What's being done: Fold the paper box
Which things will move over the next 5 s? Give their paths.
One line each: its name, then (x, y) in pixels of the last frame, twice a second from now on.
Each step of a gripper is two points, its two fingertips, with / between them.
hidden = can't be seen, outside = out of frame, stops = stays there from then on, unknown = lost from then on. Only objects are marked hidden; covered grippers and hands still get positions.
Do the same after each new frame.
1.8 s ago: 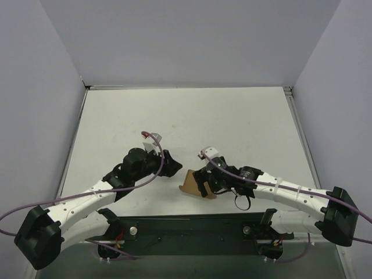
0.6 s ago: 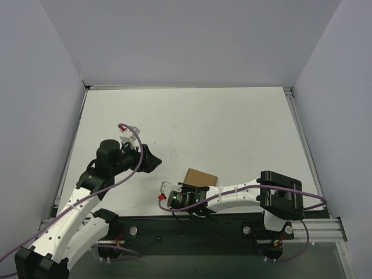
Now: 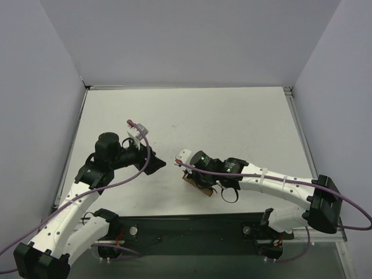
brown paper box: (199, 184) (195, 188) (192, 195) (191, 194) (190, 186) (189, 183) (189, 183) (188, 183) (186, 180) stops
robot's left gripper: (155, 154)/(165, 162) (175, 172)/(174, 188) (180, 178)/(179, 193) (183, 187)/(182, 192) (182, 180)/(182, 186) (180, 178)/(181, 184) (180, 178)/(181, 184) (180, 179)/(181, 185) (177, 177)/(179, 183) (176, 176)/(178, 181) (175, 174)/(178, 178)
robot's right gripper: (197, 181)/(198, 178) (195, 181)/(196, 179) (193, 185)/(194, 184) (192, 184)/(193, 181) (208, 172)/(217, 166) (209, 175)/(216, 171) (208, 178)/(211, 176) (208, 176)/(210, 176) (204, 172)/(206, 172) (202, 172)/(204, 172) (202, 169)/(204, 169)

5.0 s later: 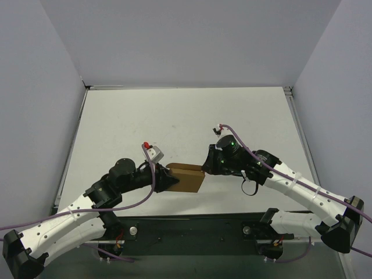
brown paper box: (184, 178) (184, 176) (187, 175) (190, 174) (191, 176) (191, 177) (196, 171) (201, 167) (195, 176) (194, 180) (194, 181)
robot's left gripper: (175, 173)/(178, 178) (173, 170)/(177, 174) (177, 170)/(180, 174) (181, 169)/(183, 174) (183, 171)/(184, 177) (183, 171)/(184, 177) (177, 162)/(184, 175) (174, 153)/(183, 164) (178, 149)/(186, 161) (180, 159)/(186, 170) (179, 161)/(184, 170)
robot's right gripper: (202, 169)/(204, 169) (201, 167)/(204, 167) (205, 168)/(208, 167) (211, 165)/(223, 163) (210, 170)/(215, 168) (211, 171)/(214, 169) (216, 172)/(218, 171) (217, 169)/(219, 167) (212, 176)/(213, 174) (210, 179)/(211, 177) (211, 180)/(212, 178)

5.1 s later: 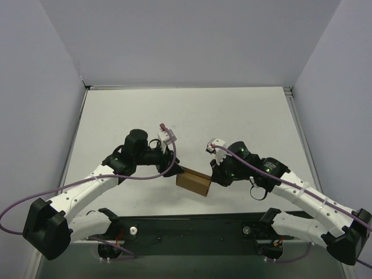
brown paper box: (194, 181) (194, 181) (194, 181) (194, 181) (194, 181) (194, 181) (194, 181) (197, 178) (197, 171) (196, 163) (196, 163)
robot's left gripper: (179, 162)/(184, 170) (178, 166)/(182, 172) (177, 165)/(180, 170) (177, 164)/(179, 167) (177, 162)/(180, 167) (178, 163)/(180, 167) (179, 165)/(180, 166) (181, 167)/(181, 167) (181, 162)/(181, 162) (182, 156)/(182, 156) (181, 157)/(181, 157)
robot's right gripper: (211, 179)/(213, 178) (212, 179)/(213, 177) (212, 179)/(213, 177) (212, 179)/(213, 177) (211, 179)/(213, 177) (211, 179)/(213, 178) (212, 179)/(213, 178) (214, 174)/(216, 173) (212, 161)/(214, 159) stops

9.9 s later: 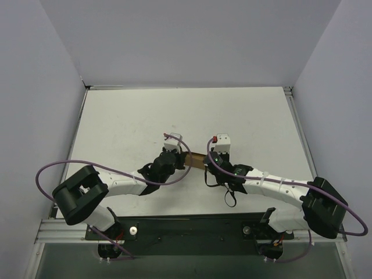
robot's left gripper: (185, 154)/(185, 154) (188, 154)/(188, 154) (189, 154)/(189, 154) (190, 154)/(190, 154) (190, 154)/(190, 154) (190, 154)/(190, 154) (187, 154)/(189, 155) (177, 154)/(184, 157) (182, 149)/(192, 150) (186, 146)/(193, 146) (187, 148)/(192, 148)
robot's right gripper: (213, 160)/(216, 160) (208, 170)/(221, 169) (214, 165)/(222, 165) (212, 165)/(216, 164) (212, 165)/(214, 164) (210, 168)/(212, 167) stops

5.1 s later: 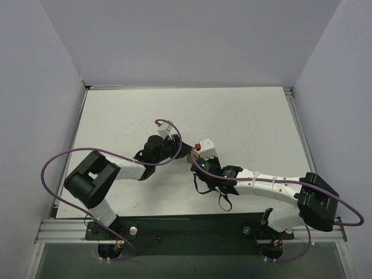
brown paper box: (199, 162) (199, 162) (199, 162) (201, 163) (207, 165) (208, 165) (209, 165) (209, 165) (209, 166) (210, 170) (210, 170)
robot's left gripper: (187, 148)/(192, 148) (189, 149)/(190, 149) (188, 150)/(189, 150) (190, 149)/(191, 149) (197, 152)/(198, 152) (197, 152)/(199, 152) (197, 152)/(199, 152) (197, 152)/(198, 152) (194, 156)/(195, 156) (179, 174)/(189, 177) (140, 145)/(154, 143)
robot's right gripper: (208, 166)/(210, 165) (208, 166)/(210, 165) (208, 166)/(210, 165) (210, 164)/(212, 163) (215, 165)/(225, 165) (224, 169)/(234, 173) (221, 166)/(229, 170) (222, 168)/(226, 170) (222, 169)/(225, 170) (219, 179)/(232, 181) (235, 154)/(251, 160)

